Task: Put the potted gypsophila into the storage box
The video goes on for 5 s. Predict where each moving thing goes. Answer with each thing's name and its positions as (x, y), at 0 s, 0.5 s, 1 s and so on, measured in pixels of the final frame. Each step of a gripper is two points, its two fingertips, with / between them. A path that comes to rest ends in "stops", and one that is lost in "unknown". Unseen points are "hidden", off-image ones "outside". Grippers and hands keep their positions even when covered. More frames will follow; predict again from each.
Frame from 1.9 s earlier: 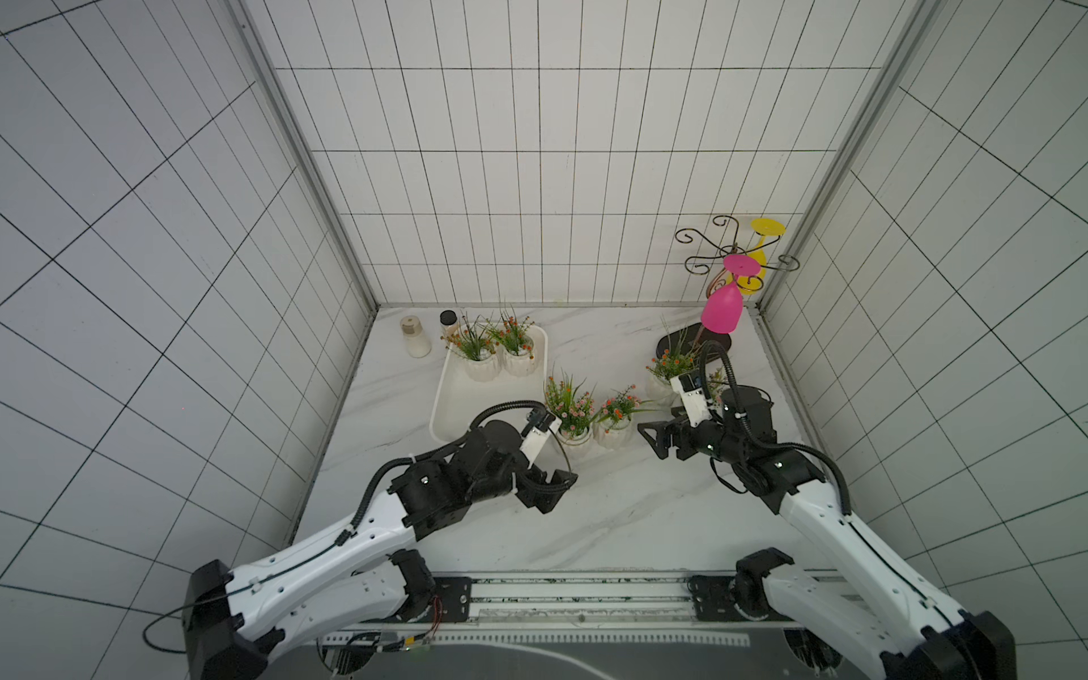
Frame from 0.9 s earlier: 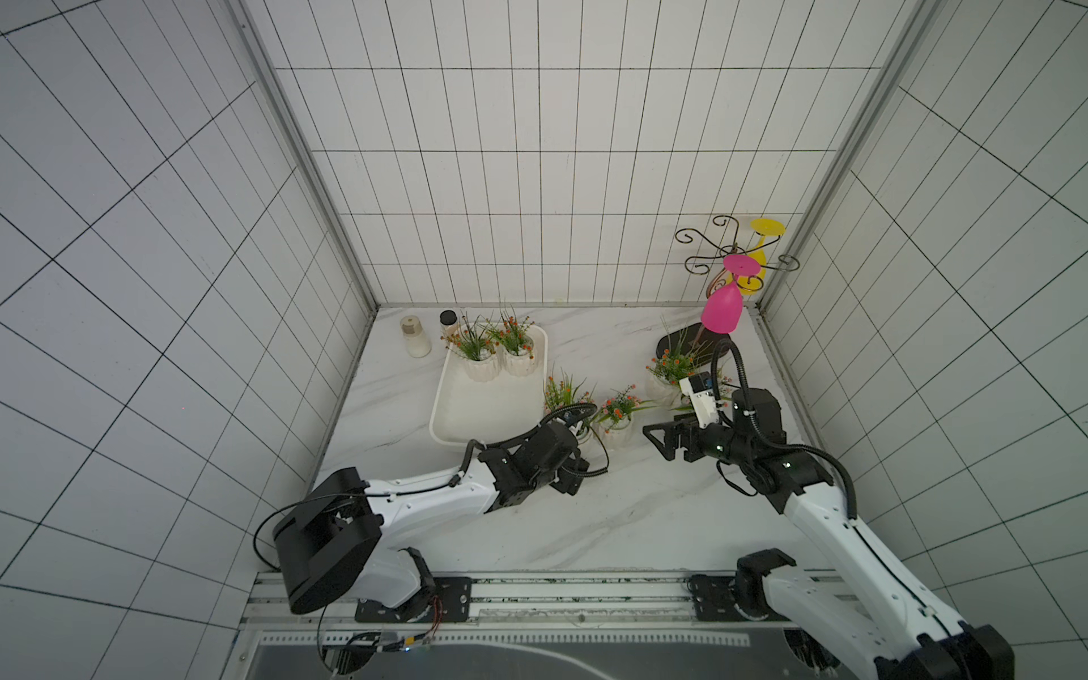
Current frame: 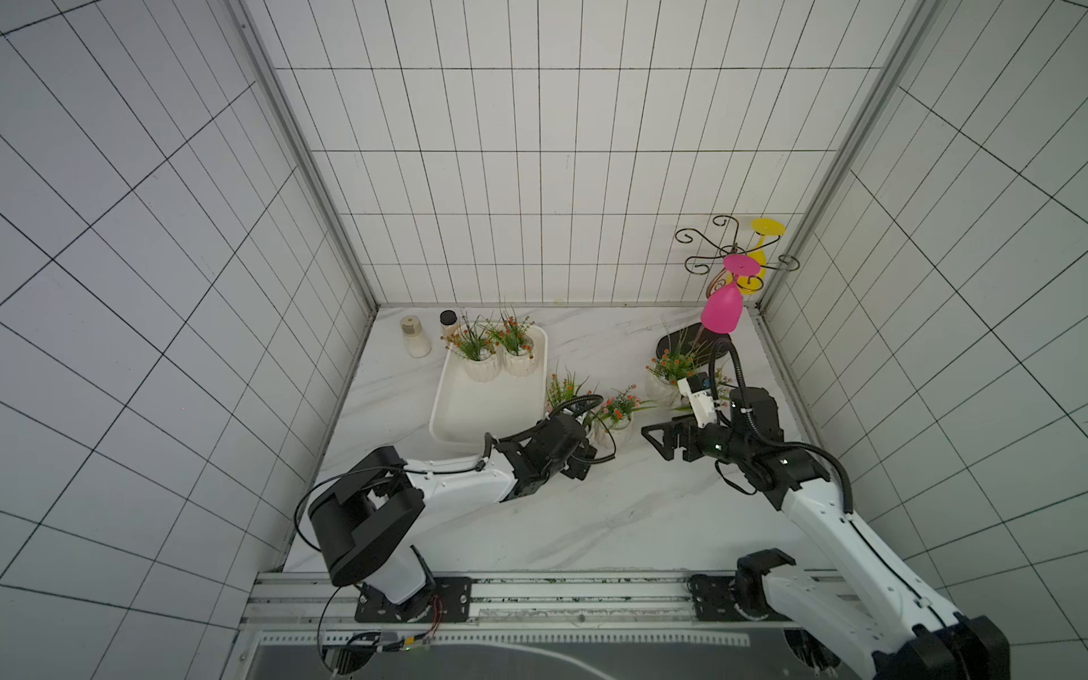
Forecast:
green gypsophila in ribbed white pot: (571, 420) (573, 418) (576, 416) (578, 415) (576, 413) (573, 409) (563, 402) (543, 392) (517, 382) (489, 376) (474, 373)
robot's left gripper: (557, 431)/(590, 450) (556, 425)/(593, 444) (562, 418)/(597, 435) (565, 419)/(596, 433) (561, 420)/(592, 436) (560, 413)/(592, 429) (559, 404)/(591, 421) (540, 390)/(574, 407) (504, 375)/(540, 387) (472, 371)/(509, 378) (454, 375)/(490, 380)
robot's right gripper: (643, 430)/(672, 422) (642, 431)/(671, 422) (642, 431)/(671, 422) (642, 431)/(671, 422) (643, 430)/(672, 422) (642, 430)/(670, 422) (642, 429)/(670, 421) (642, 429)/(670, 421) (638, 431)/(662, 421) (626, 440)/(644, 415) (621, 445)/(638, 419)

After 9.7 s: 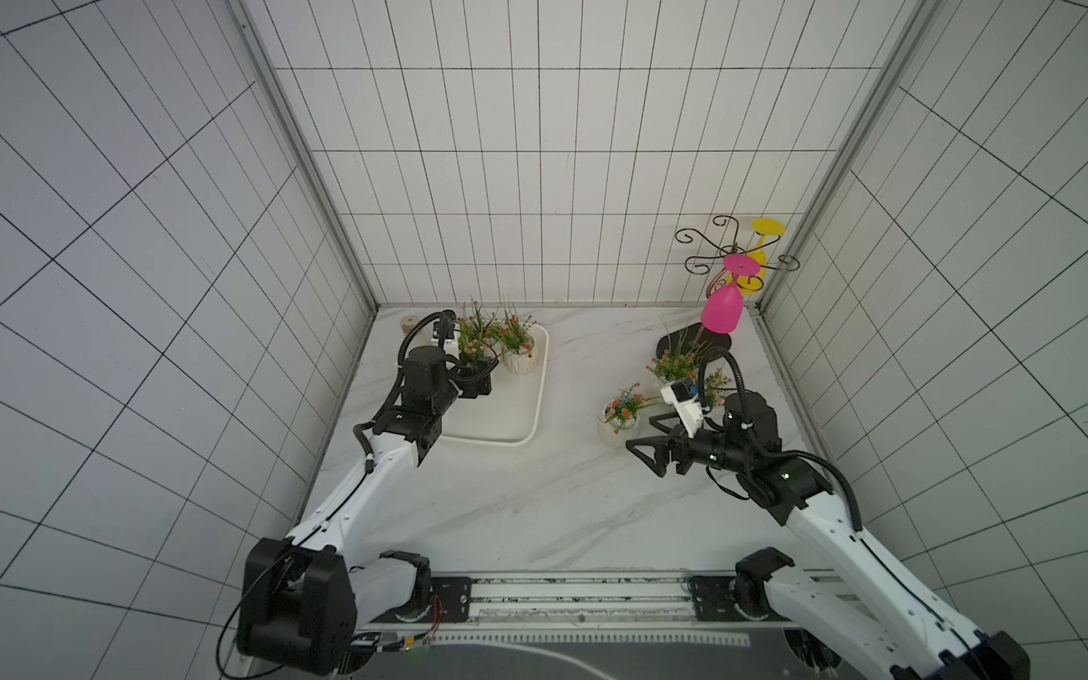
robot's left gripper: (448, 359)/(489, 361) (507, 390)/(545, 410) (537, 414)/(567, 447) (563, 431)/(586, 472) (570, 428)/(595, 465) (595, 420)/(620, 457) (602, 413)/(629, 446) (608, 403)/(636, 435) (609, 404)/(638, 434) stops
robot's right gripper: (626, 444)/(649, 422) (640, 437)/(670, 427) (652, 441)/(686, 444) (660, 444)/(695, 454) (662, 438)/(697, 450) (659, 433)/(689, 445) (664, 423)/(690, 437) (663, 416)/(686, 427) stops

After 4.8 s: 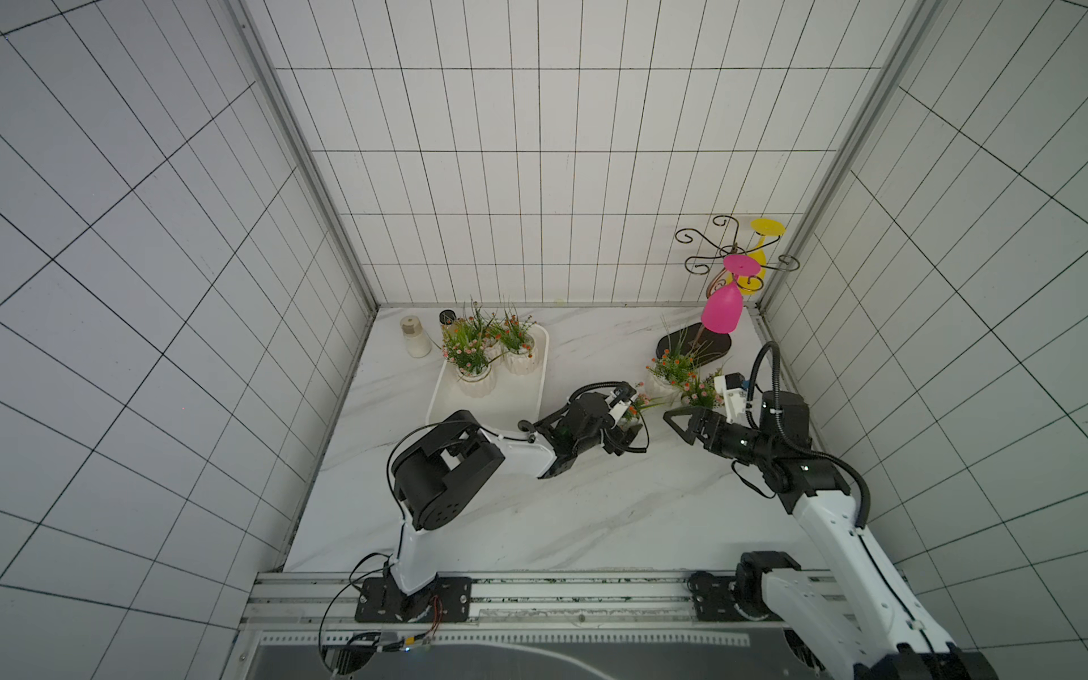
pink-orange gypsophila in white pot: (622, 418) (620, 416) (619, 413) (609, 402) (590, 389) (563, 374) (534, 361) (518, 355) (515, 354) (515, 357) (517, 364)
robot's left gripper: (615, 402)/(640, 427) (610, 403)/(636, 429) (608, 395)/(634, 421) (599, 385)/(627, 411) (572, 368)/(603, 392) (546, 359)/(578, 380) (516, 349)/(549, 366) (497, 345)/(530, 359) (492, 348)/(525, 362) (495, 350)/(527, 363) (499, 359)/(530, 370)
robot's right gripper: (665, 415)/(688, 426) (665, 416)/(688, 427) (665, 418)/(686, 426) (662, 424)/(679, 428) (658, 422)/(671, 426) (630, 433)/(643, 435) (620, 435)/(634, 437) stops

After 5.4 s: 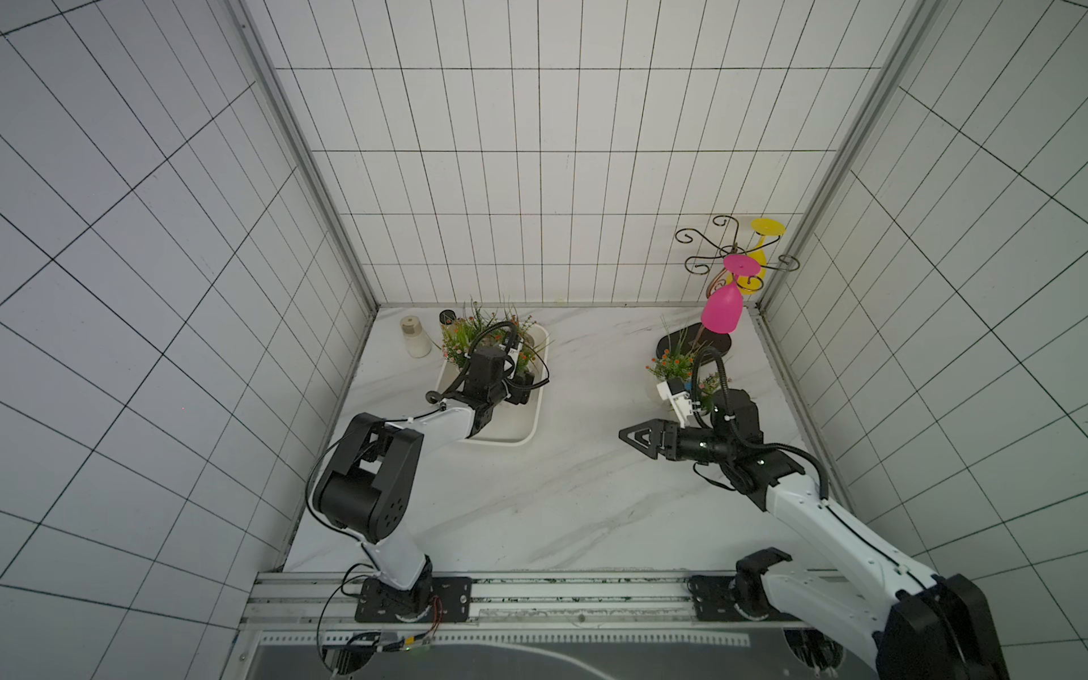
white storage box: (488, 382) (488, 382) (488, 382) (488, 382) (488, 382) (488, 382) (488, 382) (488, 382) (491, 384) (509, 388) (510, 388)
robot's left gripper: (501, 365)/(531, 376) (500, 361)/(531, 372) (502, 361)/(533, 372) (502, 353)/(537, 366) (491, 353)/(529, 365) (477, 369)/(517, 382) (488, 399)/(516, 404) (519, 426)/(540, 428) (536, 431)/(553, 433) (572, 420)/(588, 422) (552, 405)/(573, 411)
robot's right gripper: (619, 434)/(634, 436) (619, 434)/(634, 436) (619, 434)/(634, 436) (621, 436)/(638, 437) (630, 436)/(648, 435) (641, 447)/(667, 446) (648, 448)/(679, 448) (649, 449)/(680, 449) (650, 450)/(681, 449) (653, 445)/(685, 447) (670, 427)/(707, 435)

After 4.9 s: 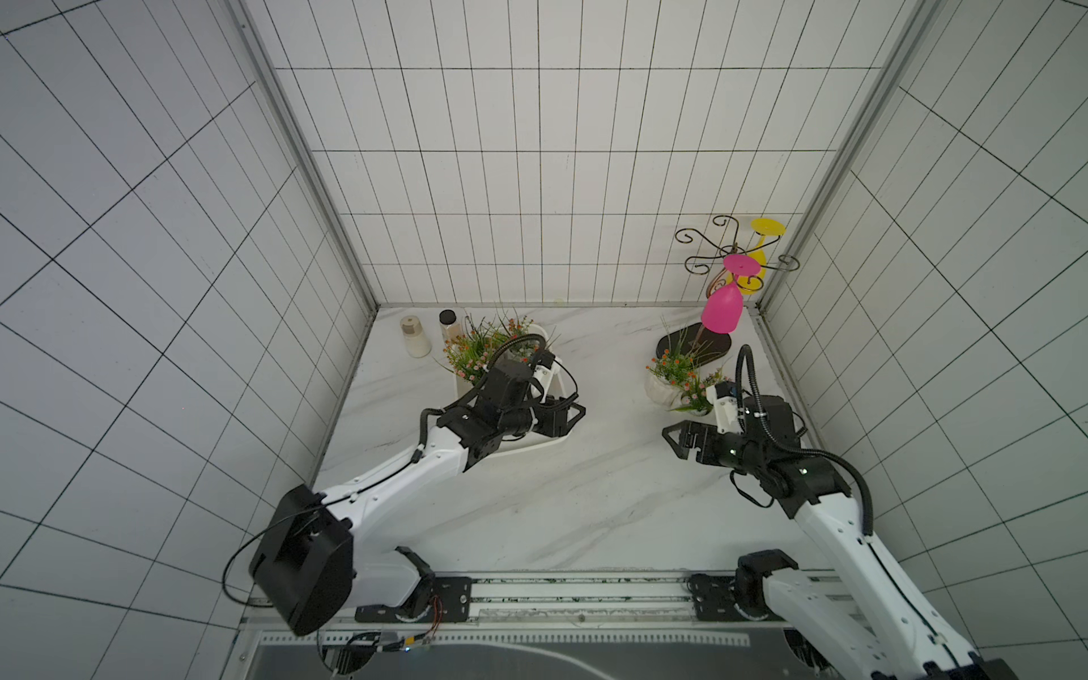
robot's left gripper: (564, 407)/(584, 412) (498, 413)/(529, 417) (492, 420)/(525, 427) (490, 419)/(524, 427) (490, 419)/(524, 427) (490, 419)/(524, 427) stops
robot's right gripper: (664, 432)/(699, 439) (689, 420)/(731, 431) (687, 413)/(730, 422) (684, 403)/(726, 413) (688, 414)/(729, 427) (682, 423)/(723, 436) (677, 418)/(716, 428) (677, 409)/(716, 418) (679, 403)/(714, 411) (682, 402)/(714, 409) (688, 395)/(721, 401)

